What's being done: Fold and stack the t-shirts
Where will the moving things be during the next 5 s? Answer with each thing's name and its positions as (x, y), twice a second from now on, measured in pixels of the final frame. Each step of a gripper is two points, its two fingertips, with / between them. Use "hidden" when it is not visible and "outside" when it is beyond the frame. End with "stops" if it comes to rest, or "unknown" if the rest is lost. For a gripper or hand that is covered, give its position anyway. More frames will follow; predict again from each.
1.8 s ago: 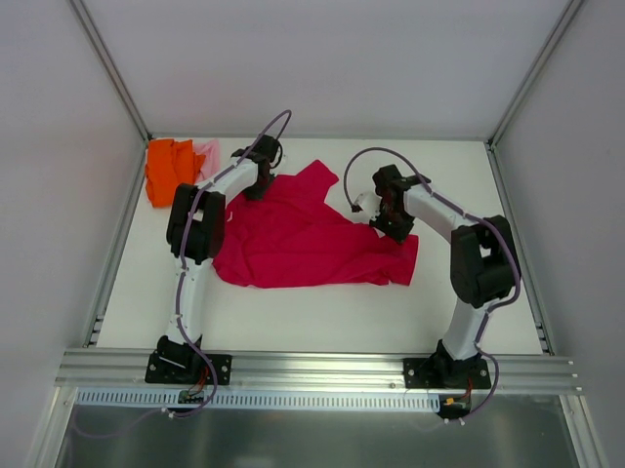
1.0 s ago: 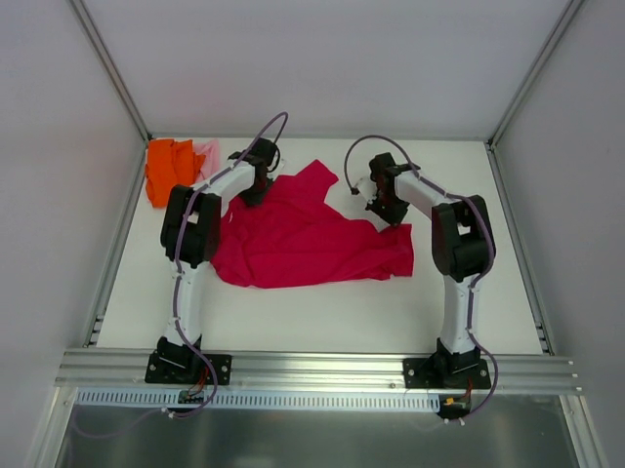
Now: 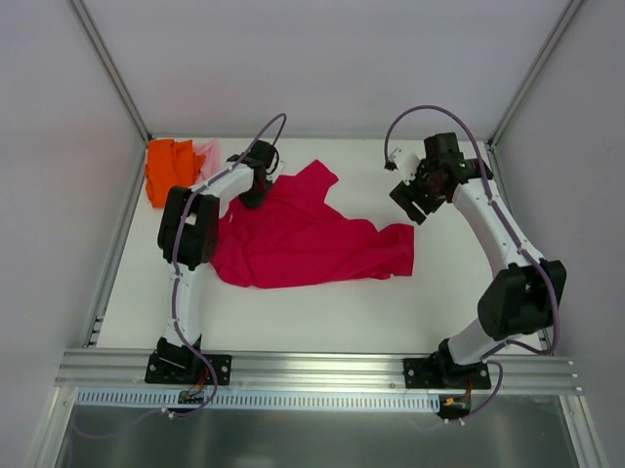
robot's left gripper: (250, 207)/(250, 208) (236, 194)/(257, 207) (218, 186)/(242, 199) (204, 230)/(226, 244) (207, 258)/(222, 272) (195, 246)/(206, 264) (204, 240)/(211, 259) (214, 245)/(220, 264) (217, 241)/(222, 259) (218, 254)/(219, 255) (217, 243)/(217, 244)
robot's right gripper: (411, 218)/(428, 199) (406, 253)/(418, 233) (405, 268)/(416, 248) (395, 273)/(404, 254) (388, 266)/(397, 247) (388, 267)/(397, 248) (388, 267)/(397, 248) (389, 262)/(399, 242) (396, 254)/(406, 235) (400, 250)/(400, 250) (413, 226)/(413, 226)

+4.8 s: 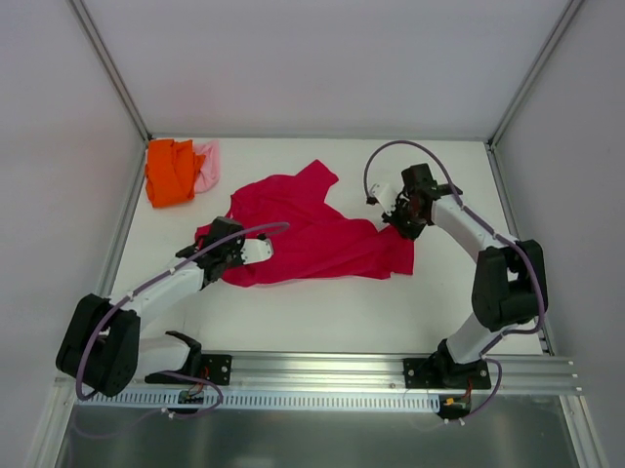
red t-shirt: (297, 235) (302, 231) (308, 231) (319, 254) (317, 266) stops
robot's left gripper: (218, 250)/(219, 251) (214, 237)/(214, 239) (208, 247)/(208, 248) (208, 279)/(208, 280) (203, 296)/(205, 305) (205, 271)/(214, 312) (243, 223)/(254, 251) (261, 195)/(261, 196) (271, 194)/(272, 195) (275, 203)/(275, 204) (271, 202)/(272, 203)
robot's right gripper: (403, 236)/(403, 236) (427, 213)/(427, 213) (439, 270)/(439, 270) (433, 294)/(434, 293) (428, 307)/(432, 295) (426, 303)/(431, 290) (418, 261)/(425, 252) (414, 227)/(414, 227) (410, 240)/(410, 240) (399, 241)/(399, 241) (399, 244)/(399, 244)

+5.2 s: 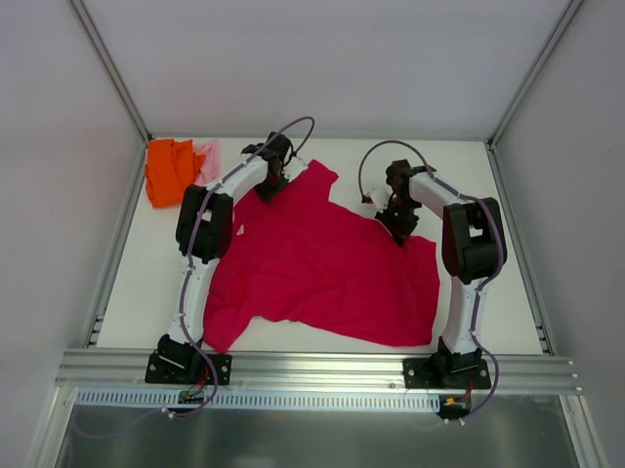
robot's left gripper: (263, 200)/(263, 201) (252, 200)/(253, 201) (243, 201)/(244, 201) (246, 203)/(247, 203) (249, 201)/(250, 202) (249, 201)/(250, 202) (249, 195)/(250, 195) (251, 193)/(251, 193) (249, 183)/(254, 186) (238, 168)/(265, 185) (237, 165)/(263, 185)
robot's right gripper: (400, 244)/(400, 244) (405, 234)/(405, 234) (405, 211)/(405, 211) (402, 228)/(402, 228) (399, 238)/(399, 238) (396, 241)/(396, 241) (404, 232)/(404, 232) (418, 213)/(418, 213) (426, 212)/(434, 207) (420, 212)/(445, 195) (417, 225)/(440, 208)

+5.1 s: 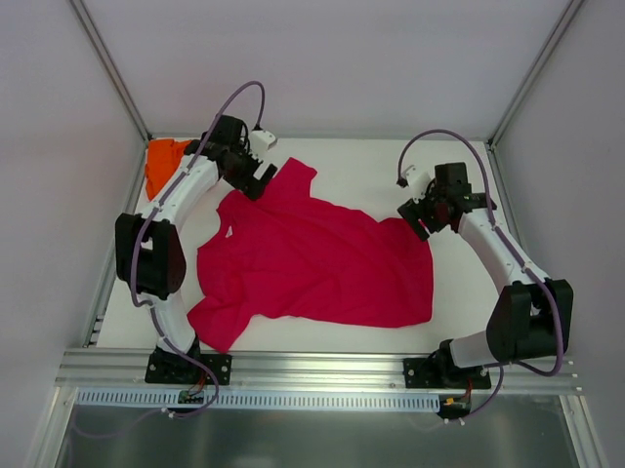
robot's left gripper: (238, 176)/(262, 196) (222, 197)/(242, 228) (243, 166)/(265, 189) (263, 198)/(264, 199) (269, 204)/(270, 205) (268, 217)/(269, 217) (267, 221)/(267, 222) (267, 218)/(267, 218) (266, 216)/(267, 217) (265, 212)/(266, 212) (266, 208)/(266, 208)
robot's right gripper: (417, 231)/(437, 214) (420, 250)/(437, 230) (412, 238)/(430, 219) (411, 220)/(411, 220) (397, 226)/(397, 226) (394, 233)/(394, 233) (397, 239)/(397, 239) (401, 237)/(401, 237) (404, 234)/(404, 234) (409, 226)/(409, 226) (411, 212)/(411, 212)

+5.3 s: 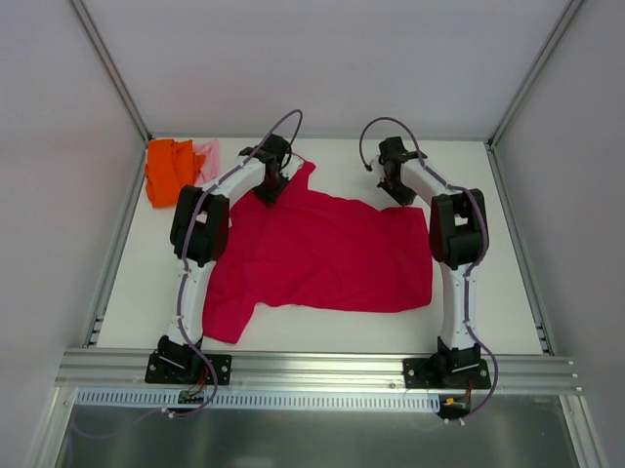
robot's left gripper: (267, 205)/(268, 206) (249, 175)/(275, 195) (246, 164)/(273, 182) (230, 139)/(266, 155) (232, 151)/(267, 166) (236, 167)/(267, 186) (208, 198)/(234, 230) (205, 240)/(219, 277) (209, 270)/(218, 305) (213, 281)/(222, 314) (215, 298)/(221, 330)
robot's right gripper: (411, 203)/(411, 203) (420, 203)/(428, 197) (418, 198)/(441, 180) (430, 174)/(466, 158) (424, 182)/(458, 166) (419, 201)/(449, 183) (423, 254)/(445, 230) (427, 287)/(444, 258) (426, 313)/(437, 285) (424, 314)/(434, 286) (420, 307)/(430, 280)

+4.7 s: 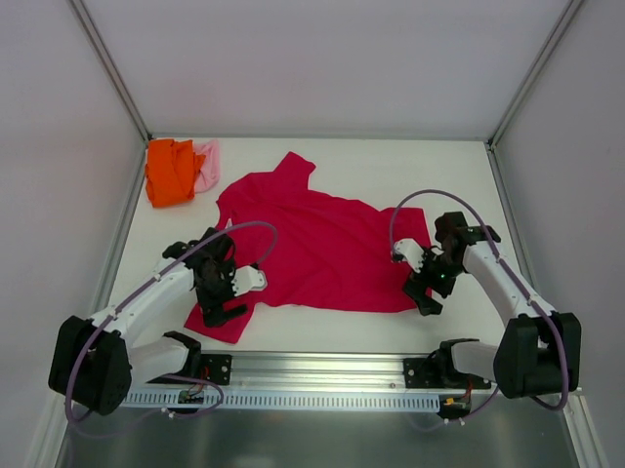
robot's left gripper: (213, 293)/(220, 325) (215, 299)/(221, 331) (217, 290)/(224, 322) (248, 166)/(270, 193) (258, 164)/(278, 186) (249, 151)/(273, 169) (265, 165)/(288, 181) (271, 171)/(291, 187) (265, 173)/(285, 188) (262, 173)/(283, 189) (271, 184)/(271, 185)
robot's right gripper: (422, 313)/(432, 286) (419, 306)/(429, 280) (417, 302)/(428, 276) (419, 229)/(445, 209) (419, 221)/(446, 203) (416, 221)/(443, 204) (409, 230)/(434, 212) (408, 230)/(433, 211) (409, 232)/(434, 213) (411, 236)/(436, 216) (411, 240)/(435, 220)

